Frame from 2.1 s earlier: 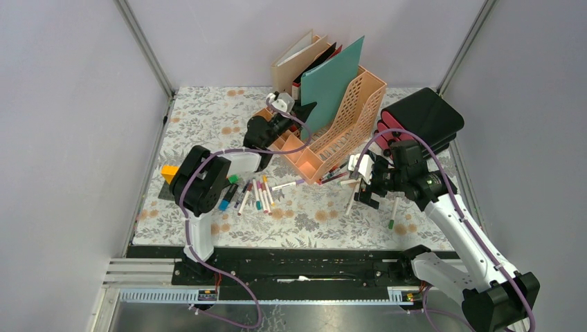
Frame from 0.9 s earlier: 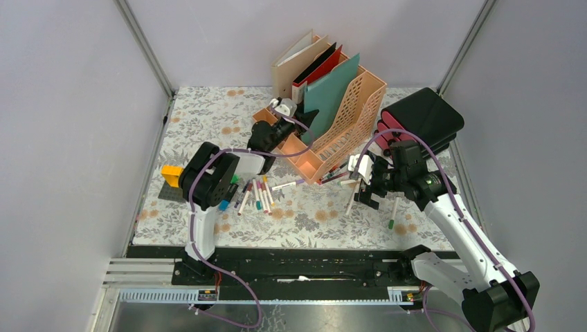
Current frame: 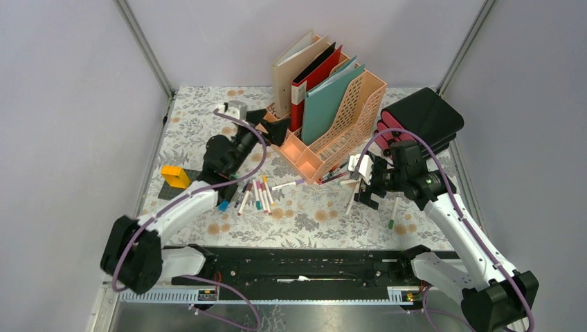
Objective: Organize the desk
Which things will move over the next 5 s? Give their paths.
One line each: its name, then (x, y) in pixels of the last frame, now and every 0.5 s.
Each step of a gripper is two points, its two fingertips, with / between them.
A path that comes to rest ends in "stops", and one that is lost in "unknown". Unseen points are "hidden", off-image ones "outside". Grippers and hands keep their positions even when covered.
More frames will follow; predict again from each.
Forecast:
robot's left gripper: (267, 109)/(290, 117) (258, 128)/(280, 131) (246, 139)/(269, 146) (237, 142)/(262, 149) (234, 143)/(260, 149) stops
robot's right gripper: (354, 198)/(359, 170) (354, 198)/(359, 171) (348, 194)/(355, 169) (343, 167)/(361, 152) (349, 135)/(372, 139) (363, 129)/(384, 142) (382, 125)/(398, 139) (390, 132)/(402, 144) (393, 133)/(399, 140) (386, 142)/(391, 148) (380, 142)/(385, 147)

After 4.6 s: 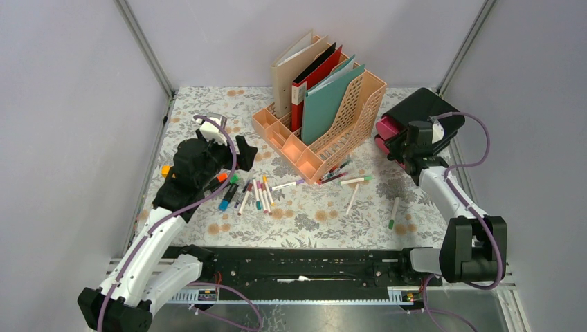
robot's left gripper: (231, 142)/(256, 148) (230, 142)/(256, 147) (230, 142)/(256, 147) (227, 140)/(253, 146) (244, 143)/(265, 152) (278, 177)/(291, 183) (294, 197)/(312, 202) (313, 201)/(332, 207) (344, 202)/(355, 206) (349, 202)/(354, 204) (344, 202)/(346, 203)
robot's right gripper: (385, 141)/(391, 147) (374, 142)/(383, 149) (357, 145)/(375, 154) (357, 164)/(375, 157) (355, 181)/(367, 164) (363, 182)/(380, 164) stops

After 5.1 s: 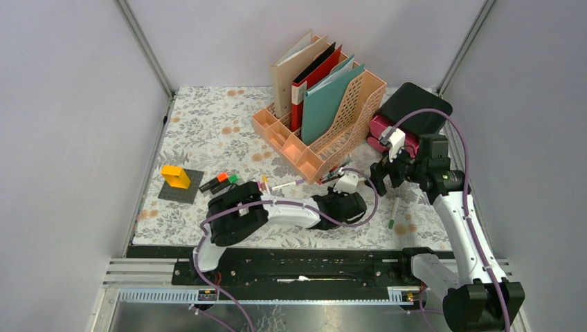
white marker with pale cap: hidden hidden (321, 194) (327, 190) (341, 188) (346, 189) (350, 188) (360, 181) (369, 166) hidden hidden
robot's left gripper: (336, 202)/(338, 203) (309, 209)/(311, 209) (316, 203)/(318, 204) (324, 196)/(326, 196) (339, 193)/(340, 193) (344, 194)/(346, 194) (328, 192)/(341, 202) (309, 166)/(325, 175) (277, 155)/(298, 168) (267, 157)/(289, 170) (266, 157)/(288, 170)
robot's right gripper: (365, 182)/(382, 164) (363, 183)/(379, 165) (355, 189)/(367, 171) (346, 188)/(354, 177) (342, 179)/(346, 174) (340, 178)/(340, 178) (341, 179)/(341, 179) (351, 178)/(352, 177) (369, 136)/(370, 135) (394, 112)/(395, 111) (399, 113)/(401, 112)

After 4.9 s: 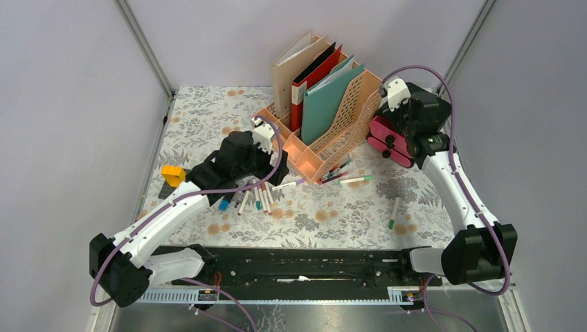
robot's left gripper: (266, 157)/(288, 170) (266, 156)/(288, 170) (265, 156)/(288, 170) (264, 155)/(287, 167) (268, 167)/(289, 174) (262, 191)/(283, 186) (244, 191)/(269, 189) (241, 200)/(257, 199) (240, 200)/(251, 199) (241, 202)/(250, 201) (248, 200)/(251, 200)
robot's right gripper: (399, 113)/(401, 112) (398, 117)/(402, 115) (393, 121)/(404, 114) (371, 130)/(392, 116) (356, 166)/(371, 148) (355, 172)/(369, 153) stops

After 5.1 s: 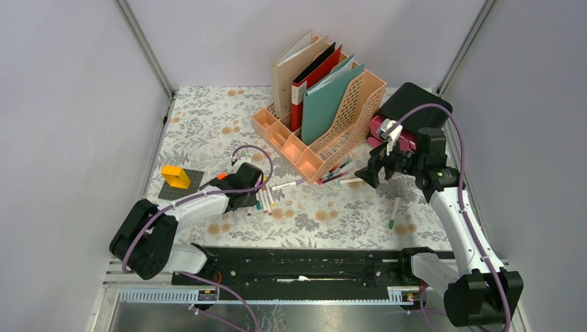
white marker with brown cap: (249, 199) (252, 198) (259, 196) (273, 189) (296, 185) (316, 178) (325, 171) (328, 166) hidden hidden hidden
robot's left gripper: (249, 200)/(251, 200) (250, 202)/(252, 201) (257, 199)/(259, 198) (273, 194)/(274, 194) (296, 190)/(297, 190) (321, 177)/(323, 178) (324, 175)/(325, 176) (309, 171)/(325, 177) (286, 177)/(307, 185) (275, 188)/(296, 195) (269, 192)/(290, 199)
robot's right gripper: (355, 172)/(369, 153) (354, 174)/(367, 154) (350, 177)/(359, 158) (341, 182)/(347, 164) (328, 188)/(332, 173) (321, 192)/(323, 181) (320, 189)/(321, 186) (323, 186)/(323, 185) (366, 158)/(366, 158) (396, 138)/(397, 137) (406, 133)/(406, 132)

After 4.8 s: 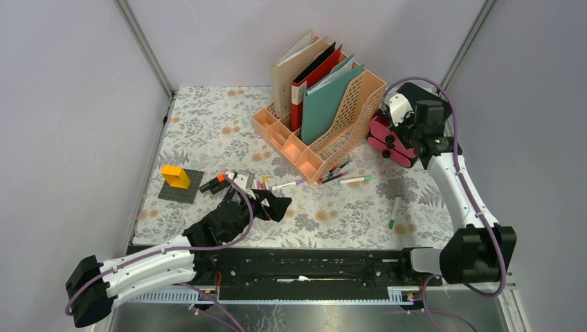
robot's right gripper: (404, 132)/(405, 132) (410, 133)/(411, 133) (412, 132)/(412, 131) (406, 130)/(407, 129) (406, 130)/(407, 129) (405, 131)/(406, 130) (407, 135)/(408, 133) (406, 138)/(408, 137) (400, 146)/(411, 138) (392, 142)/(412, 125) (380, 203)/(394, 184)

